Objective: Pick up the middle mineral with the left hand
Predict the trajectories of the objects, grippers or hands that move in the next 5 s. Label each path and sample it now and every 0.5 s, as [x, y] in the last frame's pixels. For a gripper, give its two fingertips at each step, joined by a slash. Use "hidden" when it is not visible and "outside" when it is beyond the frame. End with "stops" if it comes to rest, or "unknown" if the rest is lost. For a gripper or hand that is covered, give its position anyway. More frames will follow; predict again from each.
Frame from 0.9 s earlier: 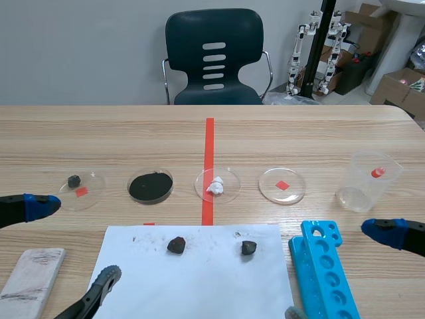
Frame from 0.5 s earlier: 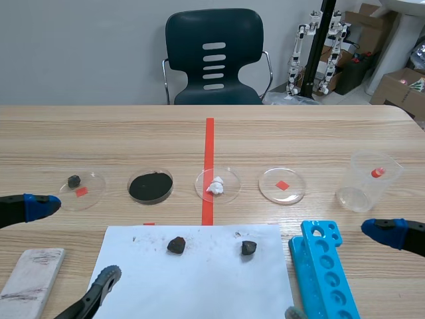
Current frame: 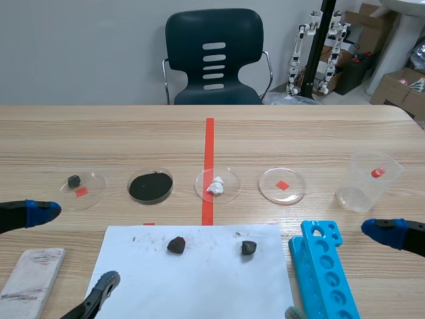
dark reddish-brown mineral: [176, 245] [176, 245] [176, 245] hidden [176, 245] hidden hidden hidden [139, 180] [108, 195] [74, 210]
robot's left gripper: [58, 223]/[106, 279] [87, 226]/[130, 270] [104, 229]/[153, 246] [138, 231]/[183, 241] [149, 231]/[191, 239] [165, 240]/[191, 249] [172, 240]/[183, 245] [174, 229]/[184, 232] [134, 178]/[148, 183] [102, 194]/[117, 201] [67, 199]/[82, 208]

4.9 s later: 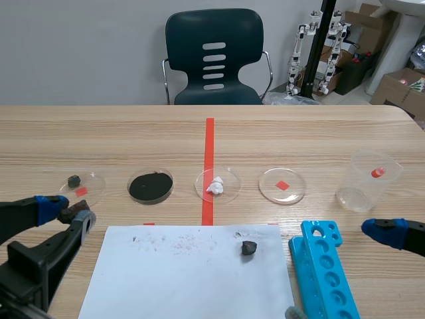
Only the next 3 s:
dark reddish-brown mineral: [74, 212] [74, 204] [74, 199] stops
robot's left gripper: [68, 210]/[83, 219] [67, 198]/[83, 207] stops

